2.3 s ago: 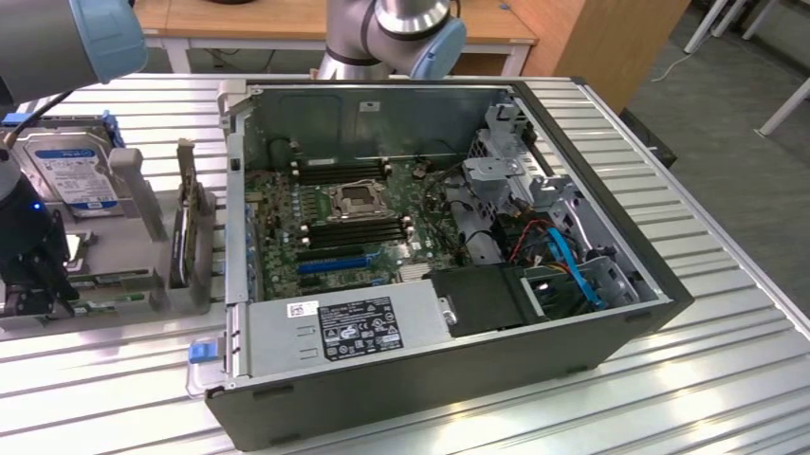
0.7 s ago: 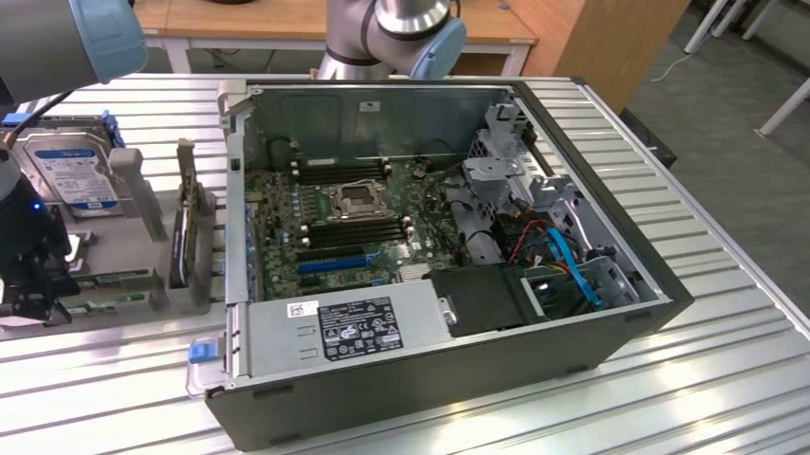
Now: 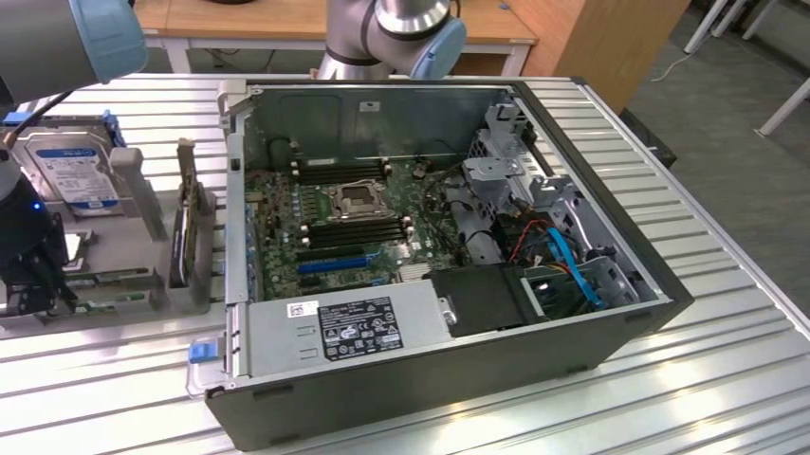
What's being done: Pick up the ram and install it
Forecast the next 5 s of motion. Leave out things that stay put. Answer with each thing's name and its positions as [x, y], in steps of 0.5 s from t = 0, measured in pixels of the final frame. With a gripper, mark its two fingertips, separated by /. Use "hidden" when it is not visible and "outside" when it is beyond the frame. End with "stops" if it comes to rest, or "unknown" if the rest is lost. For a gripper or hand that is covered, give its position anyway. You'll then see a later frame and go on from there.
green RAM stick: [78, 306] [78, 306] [78, 305] [75, 303] [72, 300] [64, 288] [56, 276] [48, 260] [41, 244] [32, 229] [22, 212]
gripper: [66, 305]/[64, 309] [65, 306]/[64, 308] [65, 306]/[64, 308] [65, 306]/[64, 308] [60, 299]/[59, 302] [47, 285]/[46, 287] [36, 272]/[35, 275] [25, 259]/[24, 262] [13, 245]/[12, 247] outside outside

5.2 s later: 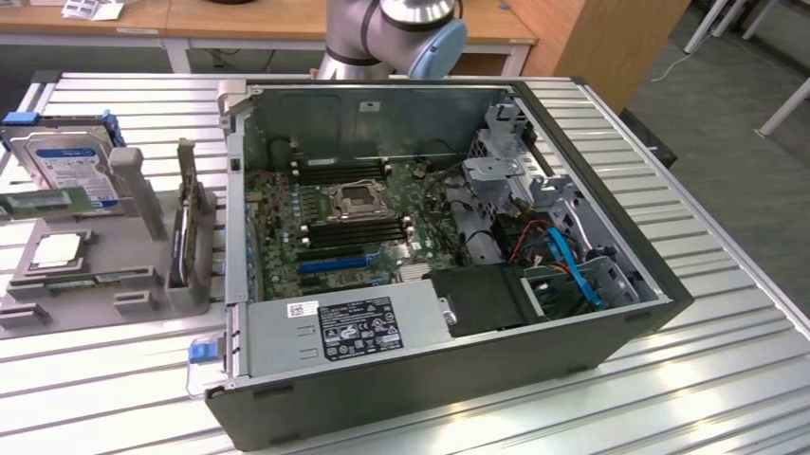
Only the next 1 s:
green RAM stick: [18, 205] [13, 194] [10, 188]

